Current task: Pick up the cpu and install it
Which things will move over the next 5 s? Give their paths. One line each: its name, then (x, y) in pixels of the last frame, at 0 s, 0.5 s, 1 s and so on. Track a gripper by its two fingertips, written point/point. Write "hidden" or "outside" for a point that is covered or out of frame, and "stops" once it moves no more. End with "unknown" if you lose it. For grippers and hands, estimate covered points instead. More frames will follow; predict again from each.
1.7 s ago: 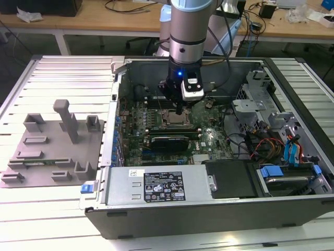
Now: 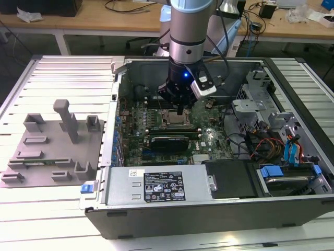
gripper: (179, 114)/(179, 114) (180, 114)/(179, 114) (180, 114)/(179, 114) (179, 114)/(178, 114) (176, 115)/(176, 115) (174, 115)/(174, 115) (172, 115)/(172, 115) (170, 115)/(170, 115) (169, 116)/(169, 116) (168, 117)/(168, 117) (167, 118)/(167, 118)

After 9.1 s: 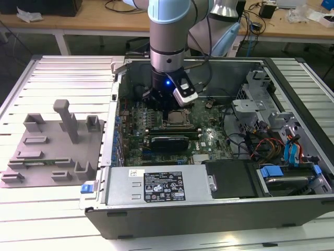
gripper: (165, 120)/(165, 120) (165, 117)/(165, 117) (166, 113)/(166, 113) (166, 111)/(166, 111) (168, 110)/(168, 110) (175, 110)/(175, 110) (178, 110)/(178, 110) stops

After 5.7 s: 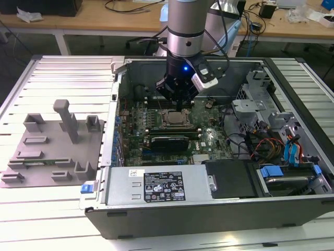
gripper: (178, 110)/(178, 110) (179, 108)/(178, 108) (179, 104)/(179, 104) (179, 103)/(179, 103) (175, 104)/(175, 104) (166, 104)/(166, 104) (158, 104)/(158, 104) (153, 104)/(153, 104) (153, 103)/(153, 103) (153, 101)/(152, 101) (152, 98)/(151, 98)

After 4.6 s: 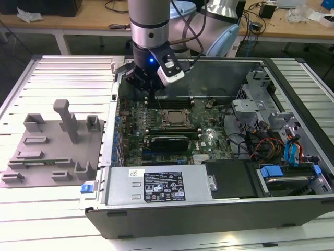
metal CPU socket hinge lever: (159, 102) (159, 102) (159, 102) (159, 102) (159, 102) (159, 102) (162, 103) (165, 104) (169, 105) (171, 105) (171, 105)
gripper: (152, 100)/(152, 100) (151, 97)/(151, 97) (150, 95)/(150, 95) (150, 94)/(150, 94) (150, 95)/(150, 95) (151, 97)/(151, 97) (157, 98)/(157, 98) (162, 99)/(162, 99) (165, 99)/(164, 99) (165, 99)/(165, 99) (167, 100)/(167, 100)

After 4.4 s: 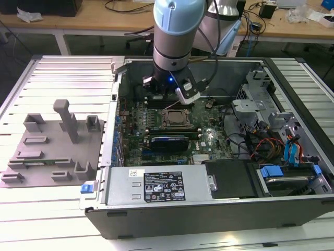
gripper: (165, 99)/(165, 99) (167, 100)/(166, 100) (168, 102)/(168, 102) (169, 103)/(169, 103) (170, 103)/(170, 103) (171, 103)/(171, 103) (172, 102)/(171, 102) (173, 103)/(173, 103) stops

